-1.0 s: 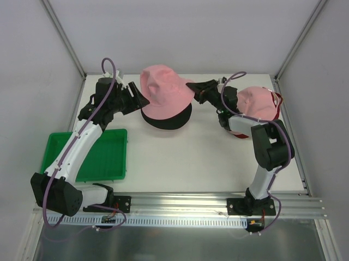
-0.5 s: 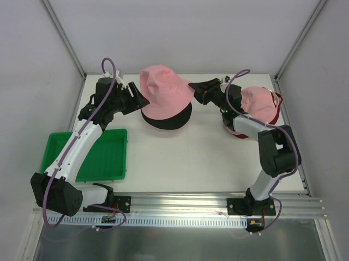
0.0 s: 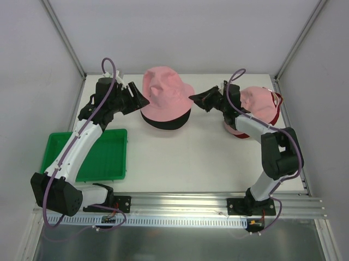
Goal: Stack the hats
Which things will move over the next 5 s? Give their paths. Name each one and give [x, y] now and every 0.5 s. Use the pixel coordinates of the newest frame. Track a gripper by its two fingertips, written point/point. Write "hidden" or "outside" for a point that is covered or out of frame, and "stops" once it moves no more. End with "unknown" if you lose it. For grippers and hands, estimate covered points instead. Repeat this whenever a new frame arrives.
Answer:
pink bucket hat: [166, 95] [168, 97] [168, 98] [168, 99] [168, 99] [168, 99] stops
robot's left gripper: [139, 106]/[149, 102] [138, 103]/[148, 98] [142, 108]/[151, 101] [142, 111]/[149, 103] [142, 109]/[148, 101] [146, 108]/[149, 102] [147, 107]/[147, 106] [142, 108]/[143, 108] [144, 110]/[144, 110] [144, 110]/[144, 110] [145, 116]/[146, 116]
robot's right gripper: [190, 97]/[190, 97] [192, 102]/[192, 102] [192, 107]/[192, 107] [192, 109]/[192, 109] [192, 109]/[192, 109] [191, 109]/[191, 109] [192, 109]/[192, 109] [192, 109]/[192, 109] [189, 111]/[189, 111] [190, 111]/[190, 111] [193, 106]/[193, 106]

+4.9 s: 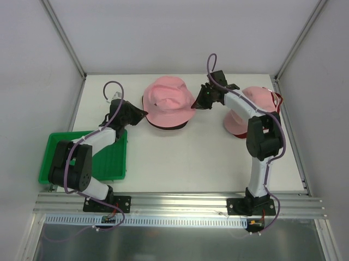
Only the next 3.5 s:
robot's left gripper: [145, 114]/[146, 114] [145, 120]/[146, 119] [146, 120]/[146, 120] [143, 128]/[146, 125] [137, 131]/[144, 126] [133, 105]/[141, 100] [136, 102]/[145, 98] [131, 124]/[141, 123]
robot's right gripper: [193, 108]/[193, 108] [192, 105]/[192, 105] [187, 107]/[187, 107] [189, 105]/[191, 106] [192, 103]/[200, 106] [192, 93]/[203, 97] [195, 98]/[213, 100] [206, 117]/[224, 118]

